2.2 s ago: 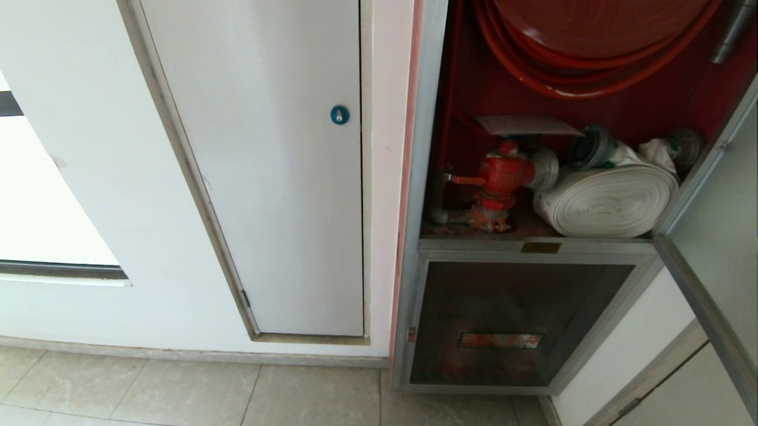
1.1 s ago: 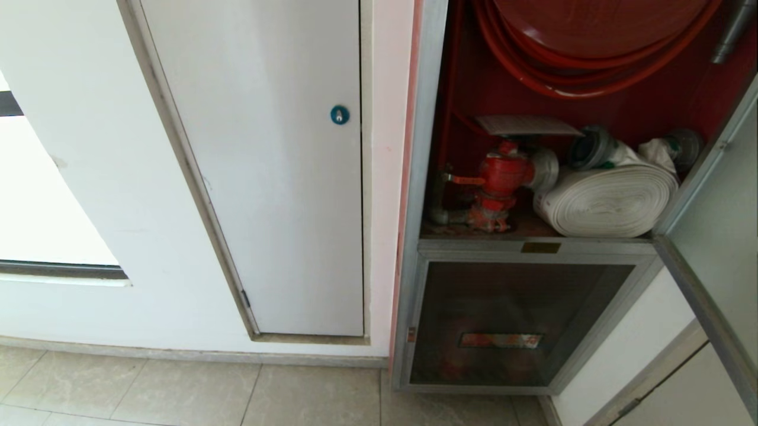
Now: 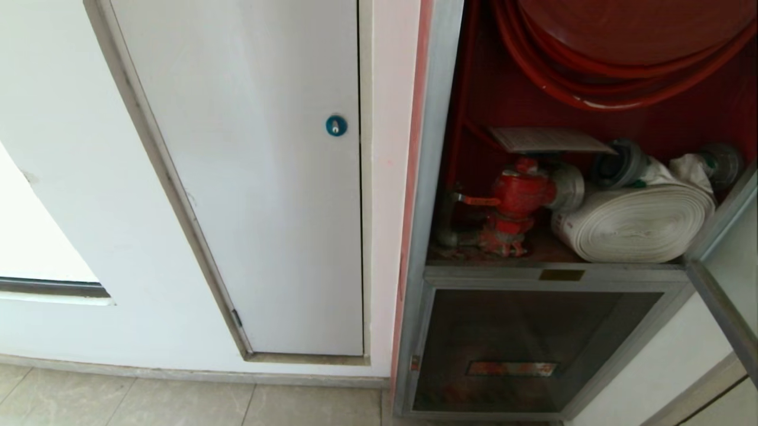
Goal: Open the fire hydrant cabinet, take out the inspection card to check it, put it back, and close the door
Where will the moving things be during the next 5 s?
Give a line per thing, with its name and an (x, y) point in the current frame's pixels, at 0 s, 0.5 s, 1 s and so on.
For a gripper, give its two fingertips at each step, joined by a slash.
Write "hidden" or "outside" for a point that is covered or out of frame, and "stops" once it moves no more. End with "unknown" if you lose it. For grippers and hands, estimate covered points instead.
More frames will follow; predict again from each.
laminated inspection card: (552, 141) (581, 160) (618, 185) (634, 195) stops

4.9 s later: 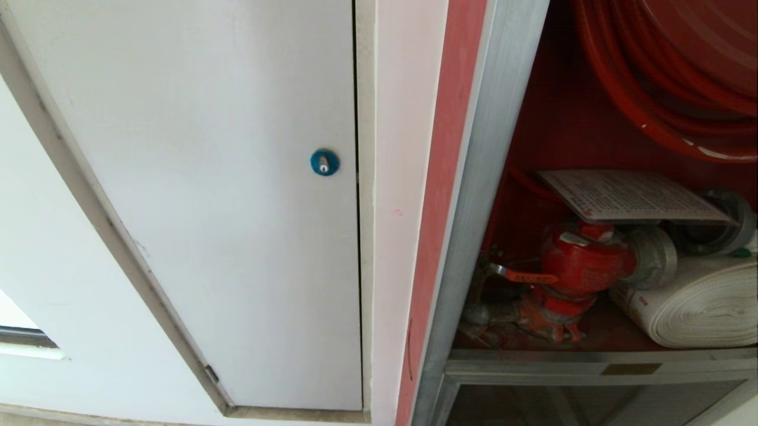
laminated inspection card: (634, 195) (634, 195) (634, 195) (634, 195) (634, 195) (634, 195) (634, 195) (634, 194) (635, 191) (636, 188) (652, 193)
right gripper: outside outside outside (732, 275)/(744, 227) (711, 264)/(725, 217) (695, 251)/(708, 207) (688, 240)/(701, 200) (686, 229)/(696, 197) (689, 219)/(695, 199) (693, 208)/(694, 201) (717, 213)/(718, 207)

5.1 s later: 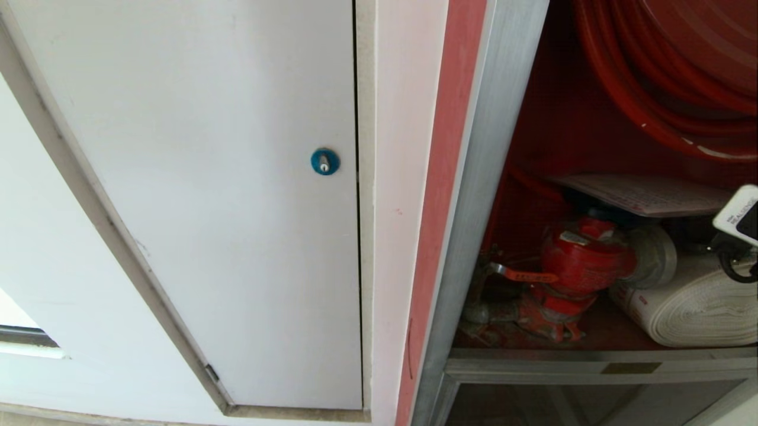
laminated inspection card: (654, 194) (668, 195) (685, 204) (707, 179) (731, 146) (750, 117) (756, 117) (757, 147) (757, 163) (757, 168) (757, 172)
right gripper: (720, 214)/(721, 208) (745, 222)/(746, 216) outside outside outside outside outside outside outside outside outside

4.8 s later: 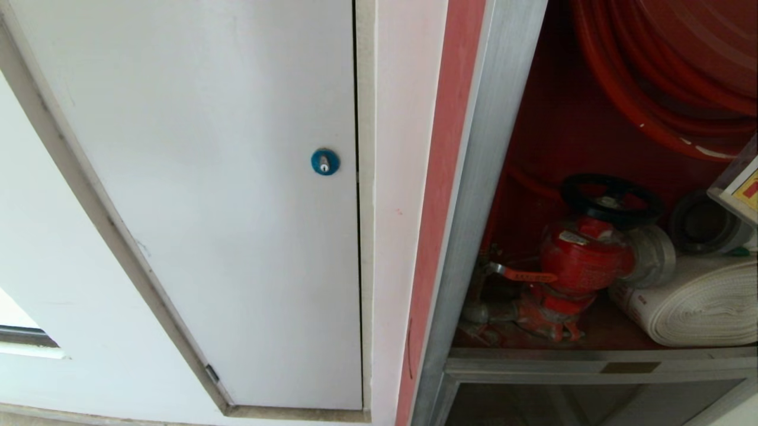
laminated inspection card: (757, 172) (757, 178) (757, 207) (757, 232) (756, 234) (750, 233) (731, 225) (712, 218) (673, 196) (597, 185) (536, 167)
right gripper: outside outside outside outside outside outside outside outside (696, 388)/(700, 382) (635, 372)/(639, 366) (572, 334)/(578, 329)

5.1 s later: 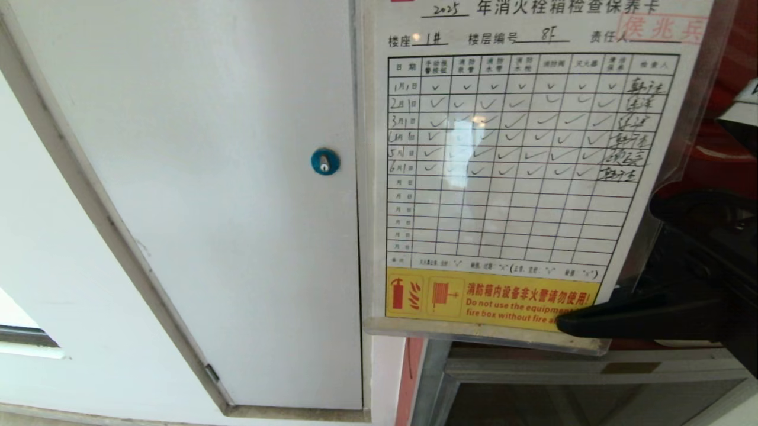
laminated inspection card: (521, 161) (492, 171) (465, 182) (446, 196) (444, 177) (473, 141) (529, 141) (593, 146) (636, 153) (667, 157) (681, 156)
right gripper: (557, 323)/(563, 318) (538, 332)/(544, 326) (524, 343)/(530, 338) (517, 356)/(523, 350) (518, 348)/(524, 343) (539, 330)/(545, 324) (570, 316)/(576, 311) (621, 310)/(627, 305) (664, 297)/(669, 292) (698, 279)/(703, 274) (724, 258)/(728, 254)

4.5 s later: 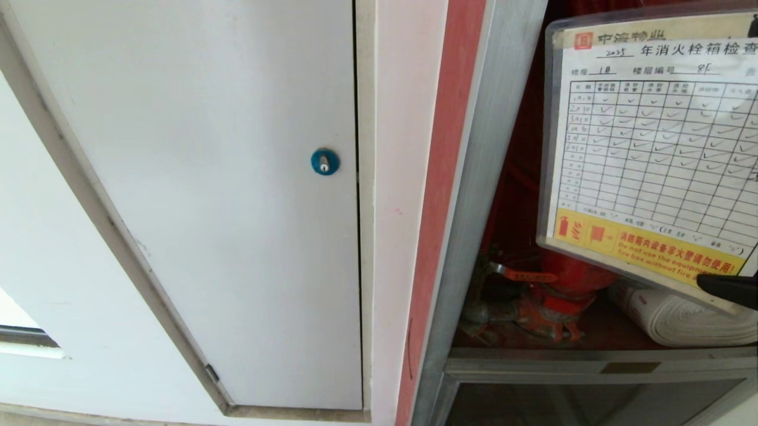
laminated inspection card: (666, 157) (680, 156) (698, 140) (710, 122) (698, 140) (673, 156) (645, 166) (626, 169) (618, 168) (621, 175) (613, 190)
right gripper: (696, 280)/(701, 276) (722, 260)/(726, 256) (738, 247)/(741, 244) outside outside (714, 199)/(715, 194) (695, 198)/(696, 193) (665, 196)/(667, 191) (656, 192)/(659, 188) (681, 204)/(688, 179) (684, 220)/(694, 178)

